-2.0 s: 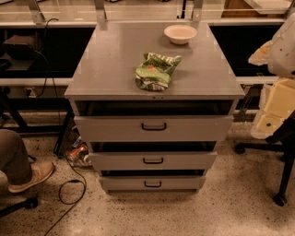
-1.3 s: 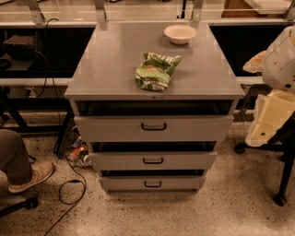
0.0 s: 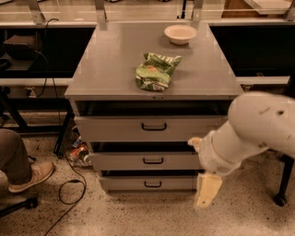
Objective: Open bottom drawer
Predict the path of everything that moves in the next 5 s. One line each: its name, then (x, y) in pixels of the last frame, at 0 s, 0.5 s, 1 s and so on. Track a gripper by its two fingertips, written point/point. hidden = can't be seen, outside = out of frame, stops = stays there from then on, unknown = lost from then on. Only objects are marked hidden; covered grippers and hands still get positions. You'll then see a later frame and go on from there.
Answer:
robot gripper: (189, 142)/(199, 206) (187, 169)/(195, 228) (182, 185)/(188, 234) (184, 185)/(190, 234) (187, 182)/(193, 227) (188, 182)/(194, 223) (190, 181)/(195, 220) (187, 180)/(191, 218) (186, 178)/(187, 216) (181, 174)/(183, 211) (176, 171)/(177, 206)

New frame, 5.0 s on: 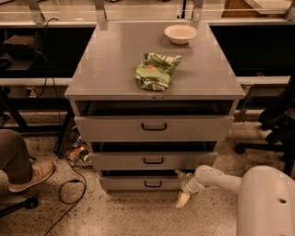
grey drawer with black handle: (152, 181) (152, 181) (152, 181) (152, 183) (152, 184) (152, 185) (152, 187) (152, 189) (152, 190) stops
robot gripper: (176, 171)/(177, 206) (173, 173)/(173, 203) (172, 175)/(172, 197) (172, 178)/(172, 190) (172, 182)/(173, 190) (172, 183)/(173, 191) (173, 186)/(173, 195) (173, 190)/(173, 198) (173, 193)/(173, 201) (173, 196)/(174, 205) (173, 196)/(173, 206)

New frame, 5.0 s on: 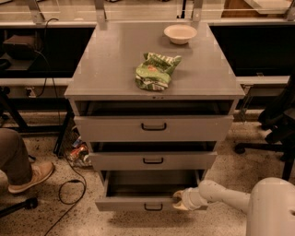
grey drawer with black handle: (152, 191) (152, 191) (152, 191) (152, 191) (152, 192) (152, 194) (153, 195) (153, 197) (153, 199) (153, 203) (153, 205)
robot gripper: (173, 196)/(173, 206) (173, 193)/(174, 219) (177, 186)/(177, 225) (177, 189)/(177, 224) (177, 193)/(177, 220) (177, 198)/(177, 215) (177, 201)/(177, 215) (179, 205)/(179, 218) (179, 209)/(179, 222) (180, 216)/(179, 229) (180, 218)/(179, 232)

